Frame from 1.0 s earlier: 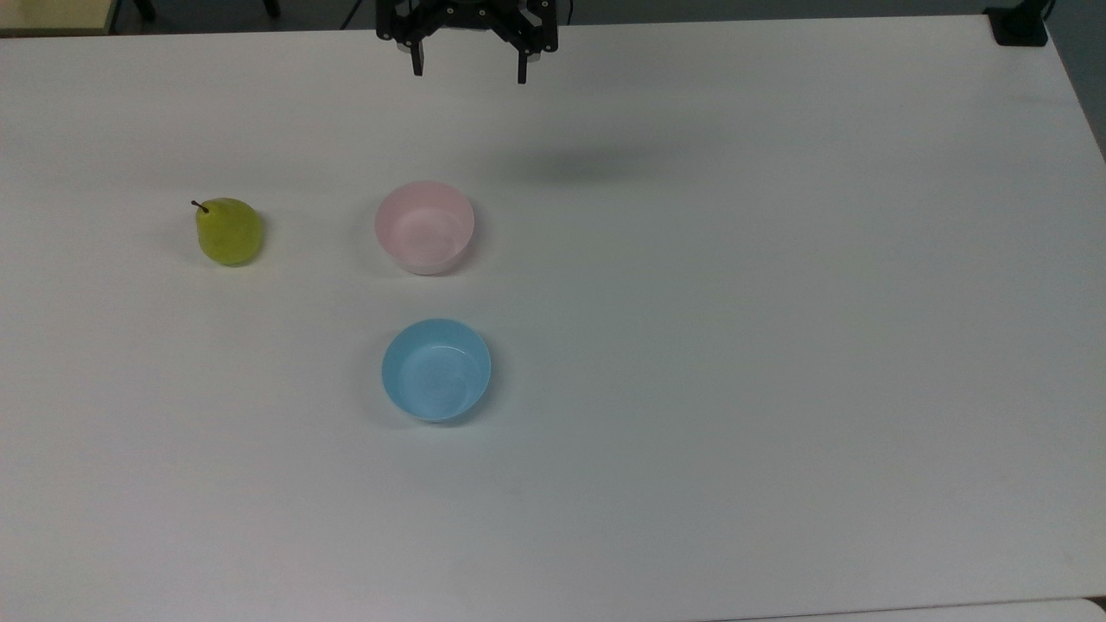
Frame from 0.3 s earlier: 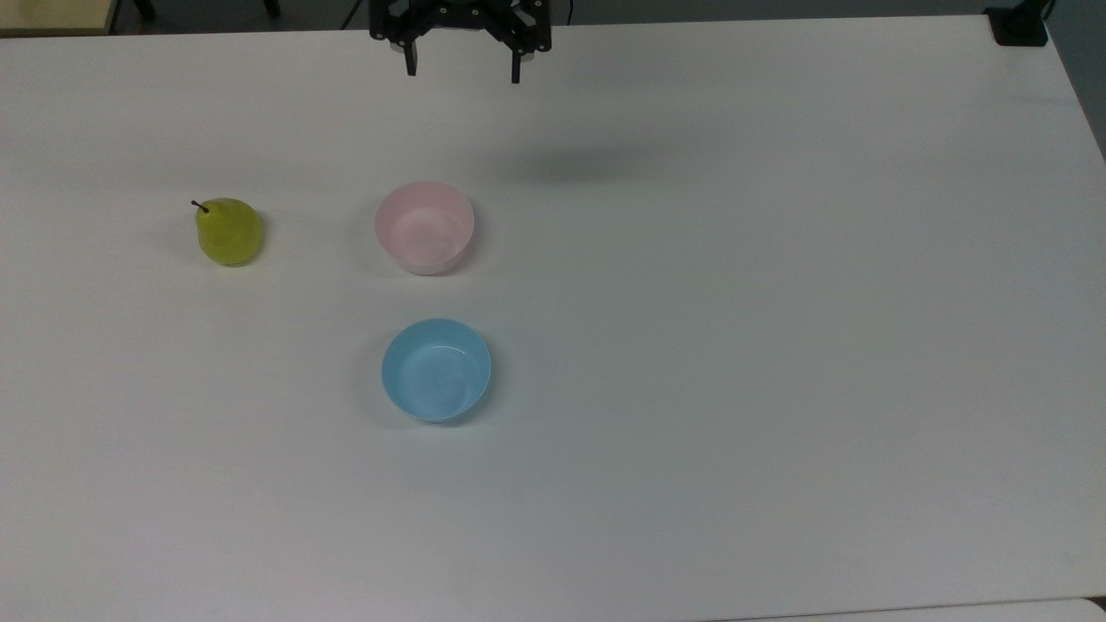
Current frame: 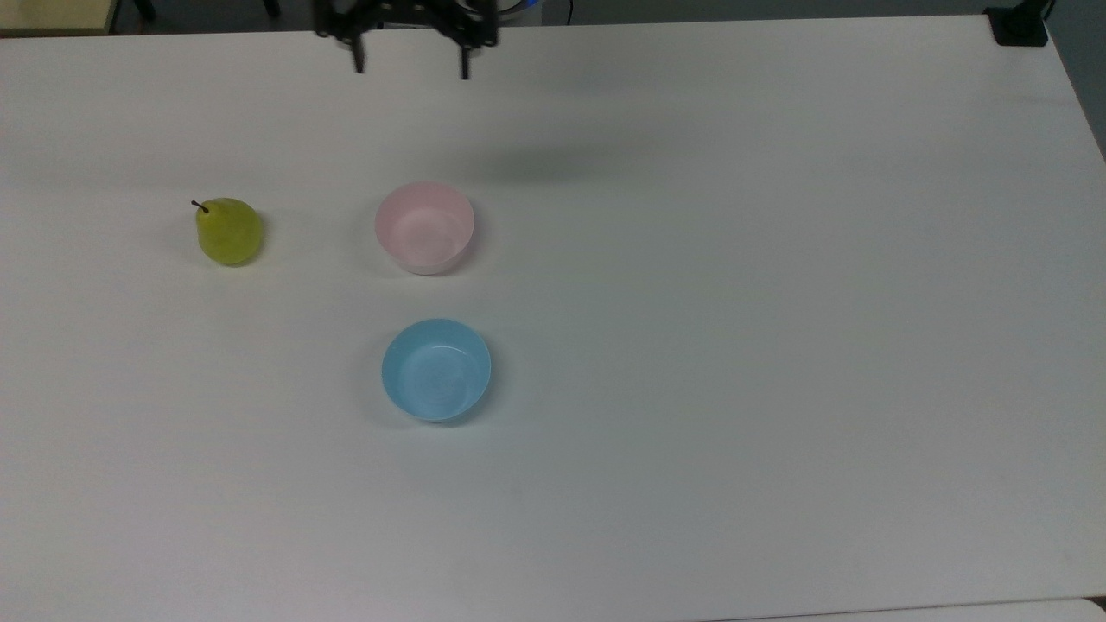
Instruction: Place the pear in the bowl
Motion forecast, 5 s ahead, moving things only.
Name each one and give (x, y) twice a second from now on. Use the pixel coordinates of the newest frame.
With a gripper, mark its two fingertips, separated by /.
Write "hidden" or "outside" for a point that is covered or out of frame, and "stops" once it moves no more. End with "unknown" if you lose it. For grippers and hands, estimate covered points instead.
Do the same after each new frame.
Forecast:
green pear: (230, 232) (230, 232) (230, 232) (230, 232) (226, 234) (228, 229) (238, 208) (314, 202) (381, 207) (421, 220) (411, 237)
gripper: (363, 68)/(458, 73) (232, 62)/(328, 66) (160, 142)/(249, 146) (166, 195)/(248, 193) (189, 242)/(263, 239) (196, 245)/(254, 243) (191, 218)/(252, 216) (302, 204)/(364, 209) (382, 207)/(441, 212) (392, 224)/(448, 229) (385, 226)/(458, 232)

